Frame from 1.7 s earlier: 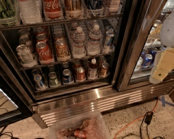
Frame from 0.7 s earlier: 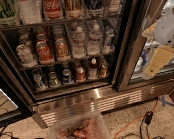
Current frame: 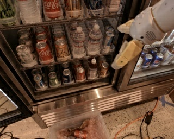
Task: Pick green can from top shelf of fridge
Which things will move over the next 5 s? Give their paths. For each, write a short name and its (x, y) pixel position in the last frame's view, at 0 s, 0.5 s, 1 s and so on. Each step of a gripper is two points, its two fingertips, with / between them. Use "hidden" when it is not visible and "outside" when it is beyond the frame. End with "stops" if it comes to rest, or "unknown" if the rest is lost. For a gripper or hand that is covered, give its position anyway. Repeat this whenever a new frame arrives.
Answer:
robot gripper: (114, 67)/(118, 28) (104, 64)/(108, 24) (90, 62)/(94, 21) (72, 59)/(77, 19) (60, 59)/(65, 19) (52, 61)/(56, 20) (44, 59)/(48, 17) (34, 57)/(38, 12) (21, 59)/(30, 15) (13, 60)/(26, 18) (11, 57)/(23, 16)

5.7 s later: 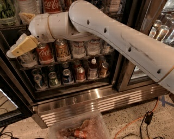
robot gripper: (8, 55)/(19, 14) (4, 50)/(16, 10) (0, 46)/(12, 6) (0, 47)/(3, 5) (0, 47)/(0, 5) (0, 51)/(0, 12) (0, 53)/(2, 16) (0, 55)/(6, 19) (0, 55)/(6, 20) (0, 53)/(6, 19) (0, 49)/(7, 14)

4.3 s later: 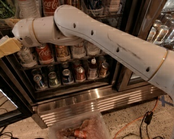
robot gripper: (0, 55)/(5, 20) (0, 50)/(6, 16) (0, 46)/(7, 11) (0, 42)/(8, 8) (0, 38)/(8, 5) (0, 34)/(9, 2) (0, 30)/(10, 0) (0, 26)/(8, 0) (0, 24)/(6, 0) (0, 20)/(6, 0) (0, 11)/(7, 2)

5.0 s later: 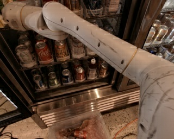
robot gripper: (0, 11)/(7, 2) (0, 9)/(8, 0) (0, 10)/(8, 1) (0, 9)/(8, 1) (0, 8)/(6, 0) (0, 6)/(3, 0) (0, 4)/(0, 0) (0, 14)/(0, 1) (0, 21)/(0, 4) (1, 27)/(5, 9) (1, 33)/(10, 14)

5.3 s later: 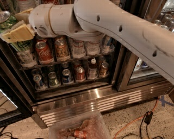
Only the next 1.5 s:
green soda can: (14, 31) (20, 34) (24, 35) (25, 36)
robot gripper: (2, 37)/(13, 17) (9, 38)/(20, 19) (12, 40)/(23, 20) (14, 41)/(25, 21)

